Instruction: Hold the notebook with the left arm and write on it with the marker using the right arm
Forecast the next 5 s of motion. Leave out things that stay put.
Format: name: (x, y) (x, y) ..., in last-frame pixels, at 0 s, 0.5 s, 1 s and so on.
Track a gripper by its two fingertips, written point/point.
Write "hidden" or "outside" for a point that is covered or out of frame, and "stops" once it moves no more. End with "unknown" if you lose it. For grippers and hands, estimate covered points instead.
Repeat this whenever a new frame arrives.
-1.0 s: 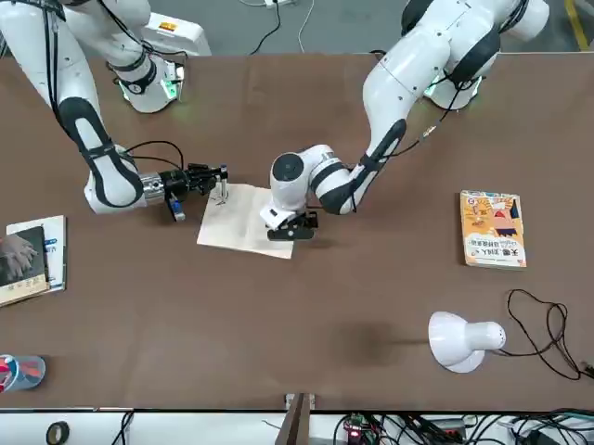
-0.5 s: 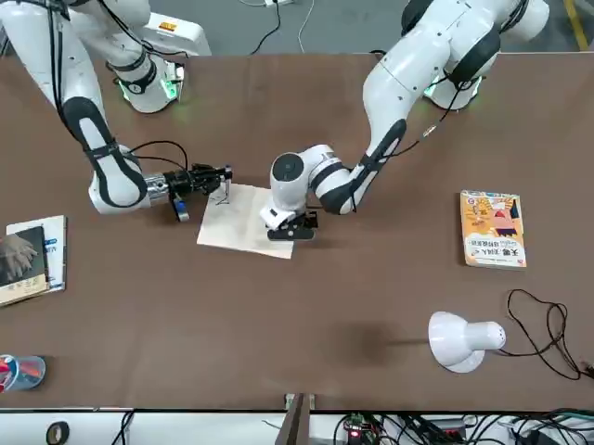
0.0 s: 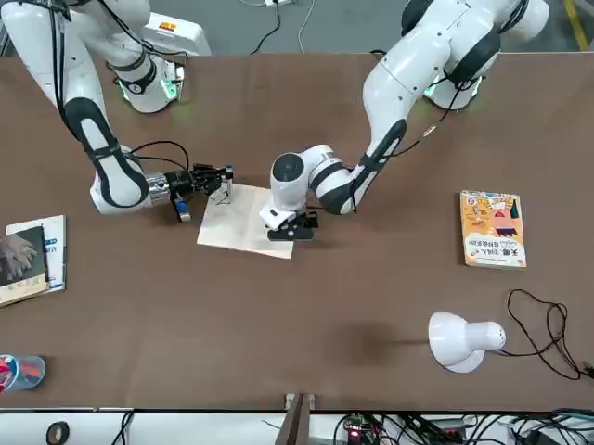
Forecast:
white and blue marker: (229, 184) (226, 187) (218, 187) (197, 185) (165, 193) (138, 211) (126, 225) (126, 230) (133, 233) (139, 235) (142, 236)
left gripper: (232, 175)/(231, 170) (229, 178)/(228, 173) (221, 179)/(220, 173) (199, 176)/(198, 170) (168, 181)/(167, 176) (141, 199)/(140, 193) (129, 211)/(128, 206) (128, 216)/(127, 211) (127, 216)/(126, 212) (126, 216)/(125, 212) (122, 221)/(122, 217)
right gripper: (290, 228)/(293, 222) (290, 228)/(293, 222) (290, 228)/(293, 222) (290, 228)/(294, 223) (291, 229)/(294, 224) (290, 230)/(293, 225) (288, 232)/(291, 226) (293, 236)/(297, 229) (330, 243)/(331, 235) (367, 249)/(366, 241) (401, 254)/(400, 245)

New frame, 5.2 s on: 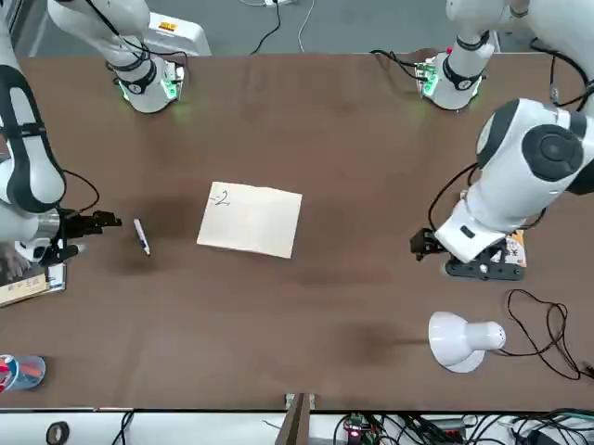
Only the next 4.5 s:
left gripper: (121, 224)/(120, 220) (102, 232)/(100, 227) (77, 233)/(75, 227) (59, 215)/(58, 209) (46, 200)/(48, 194) (45, 201)/(48, 194) stops
right gripper: (415, 255)/(413, 246) (442, 244)/(439, 235) (482, 229)/(480, 220) (509, 204)/(507, 195) (518, 182)/(516, 173) (522, 170)/(520, 161) (526, 159)/(524, 150) stops

